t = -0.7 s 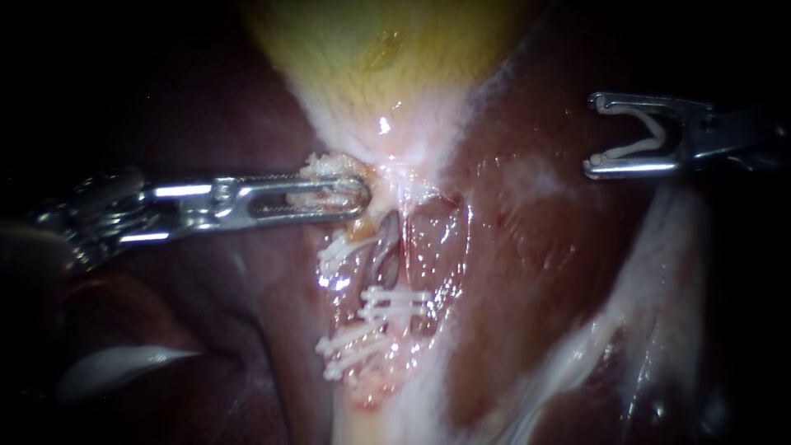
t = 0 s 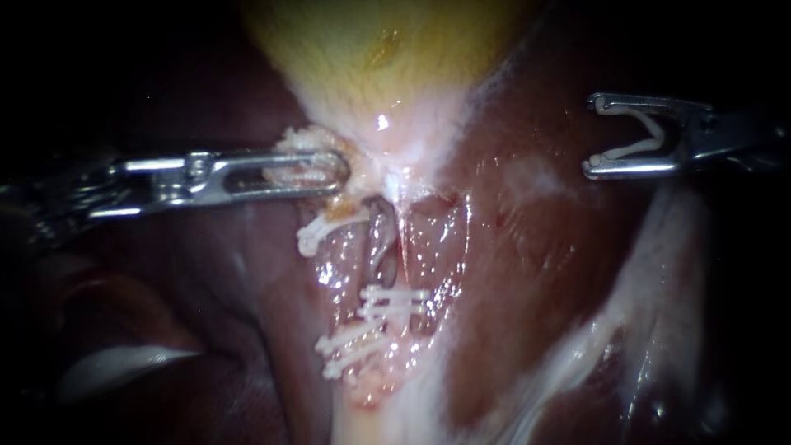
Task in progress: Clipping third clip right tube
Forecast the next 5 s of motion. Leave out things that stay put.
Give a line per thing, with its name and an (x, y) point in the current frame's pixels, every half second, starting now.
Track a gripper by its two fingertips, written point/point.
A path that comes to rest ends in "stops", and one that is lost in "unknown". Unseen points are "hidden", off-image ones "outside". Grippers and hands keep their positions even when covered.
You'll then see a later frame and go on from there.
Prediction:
white surgical clip: (630, 133) (629, 133) (614, 143) (558, 180) (491, 218) (448, 235) (418, 244) (409, 240) (400, 236) (392, 233) (387, 229)
pale gallbladder neck tissue: (332, 167) (312, 150) (304, 146) (305, 148) (306, 150) stops
left gripper: (349, 172)/(344, 163) (322, 152)/(317, 143) (312, 146)/(307, 138) (313, 150)/(308, 141) (313, 152)/(308, 144) (315, 155)/(310, 146) stops
right gripper: (588, 101)/(585, 169) (587, 101)/(584, 169) (572, 111)/(567, 180) (516, 147)/(509, 216) (452, 186)/(443, 251) (414, 204)/(401, 266) (388, 213)/(372, 273) (376, 212)/(363, 270) (363, 211)/(354, 266) (352, 210)/(346, 262) (347, 208)/(341, 255)

